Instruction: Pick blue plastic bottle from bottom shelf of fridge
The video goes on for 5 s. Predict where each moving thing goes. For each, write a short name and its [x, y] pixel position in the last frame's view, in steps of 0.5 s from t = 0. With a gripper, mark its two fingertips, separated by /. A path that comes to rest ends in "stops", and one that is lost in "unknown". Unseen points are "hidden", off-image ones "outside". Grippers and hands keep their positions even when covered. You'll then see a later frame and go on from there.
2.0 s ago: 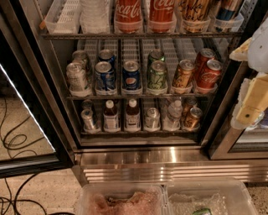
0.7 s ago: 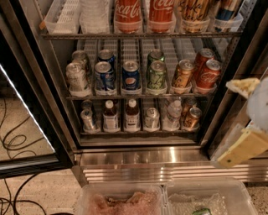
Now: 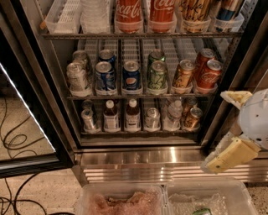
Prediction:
robot gripper: [203, 168]/[221, 94] [178, 166]/[204, 97] [153, 164]/[187, 100] [138, 167]/[178, 110] [143, 180]/[186, 135] [147, 181]/[193, 147] [142, 182]/[190, 152] [119, 184]/[165, 151] [112, 184]/[158, 152] [111, 184]/[156, 151] [111, 183]/[149, 144]

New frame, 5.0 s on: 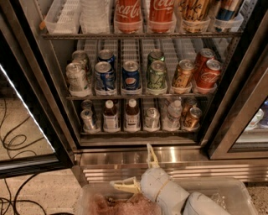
robot gripper: [111, 183]/[149, 144] [108, 181]/[148, 146] [90, 181]/[136, 143] [93, 177]/[138, 144] [90, 177]/[137, 147] [86, 179]/[133, 151] [85, 179]/[130, 151] [87, 172]/[130, 147] [87, 163]/[130, 140] [88, 155]/[129, 135] [90, 152]/[126, 134]

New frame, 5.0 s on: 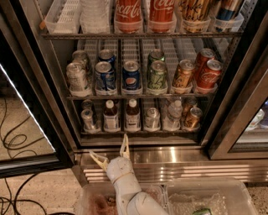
robot gripper: [90, 152]/[126, 134] [92, 149]/[123, 135] [91, 150]/[124, 134] [89, 148]/[123, 131] [88, 143]/[122, 126] [89, 140]/[121, 125] [90, 137]/[119, 123] [90, 137]/[119, 123] [91, 135]/[119, 122] [92, 134]/[119, 121] [93, 131]/[119, 118]

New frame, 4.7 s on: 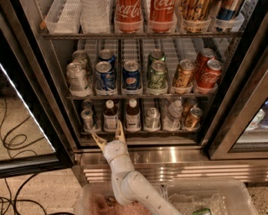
robot gripper: [93, 134]/[119, 120] [93, 129]/[119, 117] [95, 124]/[121, 113] [97, 120]/[121, 111] [99, 120]/[120, 111] [100, 119]/[119, 112] [101, 119]/[118, 113] [101, 120]/[118, 113] [100, 118]/[119, 111] [99, 115]/[118, 110] [99, 115]/[118, 110]

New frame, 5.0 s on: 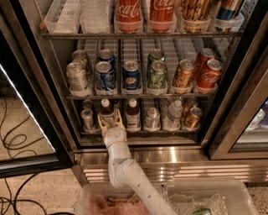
plastic tea bottle with white cap: [108, 114] [108, 115] [108, 115] [109, 118] [109, 121] [109, 122] [112, 122] [115, 124] [119, 129] [125, 134] [129, 137]
second plastic tea bottle with white cap: [112, 103] [112, 103] [112, 103] [112, 103] [112, 103] [112, 103] [113, 106] [113, 112] [112, 115] stops
robot gripper: [99, 115]/[118, 110] [99, 115]/[118, 110] [99, 116]/[118, 111] [99, 118]/[118, 113] [99, 120]/[119, 116] [99, 121]/[119, 117] [103, 122]/[121, 115] [106, 127]/[124, 116] [111, 132]/[128, 120] [116, 137]/[132, 124] [120, 142]/[134, 127]

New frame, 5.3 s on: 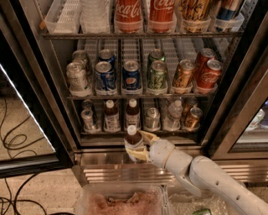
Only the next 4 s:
plastic tea bottle with white cap: [134, 144] [135, 151] [135, 152] [132, 153] [128, 160] [128, 160] [127, 161] [125, 172] [128, 193]
robot gripper: [126, 149]/[139, 131] [127, 158]/[139, 138] [127, 160]/[139, 139] [124, 161]/[136, 139] [121, 170]/[132, 144] [121, 170]/[132, 144] [120, 171]/[132, 145] [120, 187]/[128, 156] [123, 210]/[128, 176]

